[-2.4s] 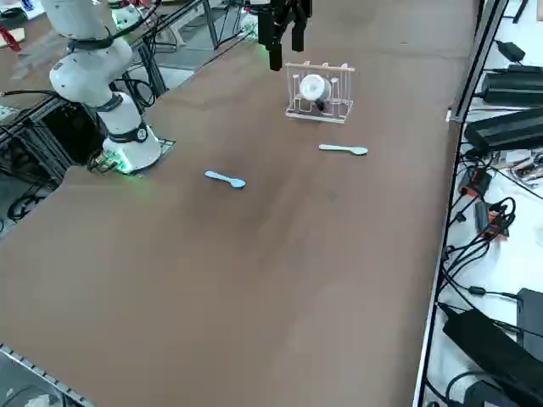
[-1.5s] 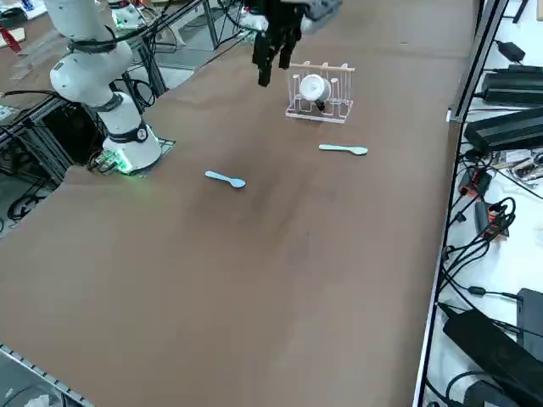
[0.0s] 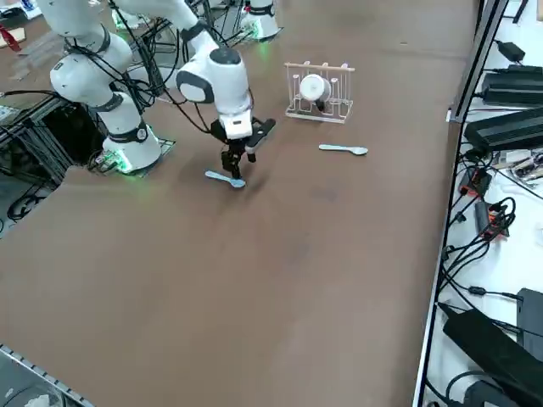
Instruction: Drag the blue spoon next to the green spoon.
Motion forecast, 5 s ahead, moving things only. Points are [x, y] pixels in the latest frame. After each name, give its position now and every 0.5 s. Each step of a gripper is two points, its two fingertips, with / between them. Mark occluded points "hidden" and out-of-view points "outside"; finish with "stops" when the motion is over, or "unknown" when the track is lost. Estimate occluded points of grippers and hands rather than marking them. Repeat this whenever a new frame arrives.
blue plastic spoon: [226, 179] [226, 179] [226, 179] [226, 179] [226, 179] [226, 179] [227, 178] [227, 177] [227, 177] [249, 166] [271, 154]
gripper: [236, 179]/[252, 162] [228, 183]/[244, 166] [223, 185]/[240, 169] [223, 188]/[240, 172] [225, 187]/[237, 175] [225, 185]/[235, 176] [227, 184]/[233, 177] [229, 181]/[232, 179] [229, 181]/[232, 179] [241, 179]/[243, 177] [264, 165]/[266, 162]

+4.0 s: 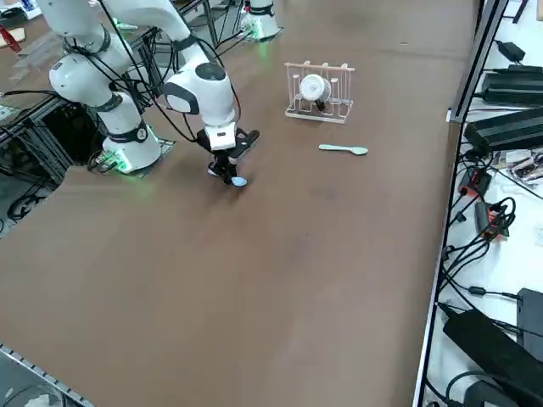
blue plastic spoon: [227, 177] [249, 166] [271, 154] [293, 146] [320, 150] [339, 156] [349, 162] [347, 163] stops
gripper: [229, 181]/[232, 179] [241, 179]/[243, 177] [264, 165]/[266, 162] [297, 147]/[299, 144] [326, 151]/[328, 148] [346, 161]/[347, 158] [352, 166]/[352, 163] [349, 162]/[350, 159] [347, 168]/[348, 166] stops

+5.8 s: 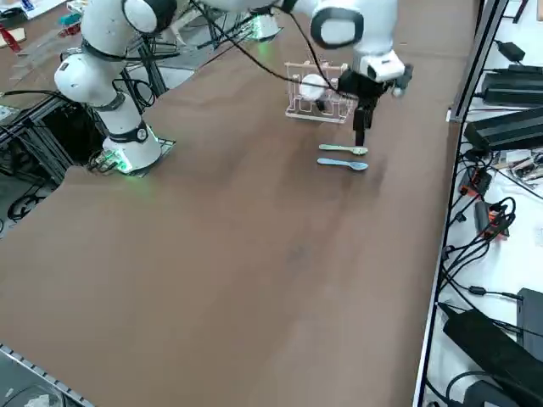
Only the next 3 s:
gripper: [359, 146]/[367, 129] [344, 112]/[359, 96] [308, 83]/[330, 68] [276, 61]/[303, 46] [262, 72]/[288, 56] [256, 65]/[283, 49] [255, 66]/[283, 49]

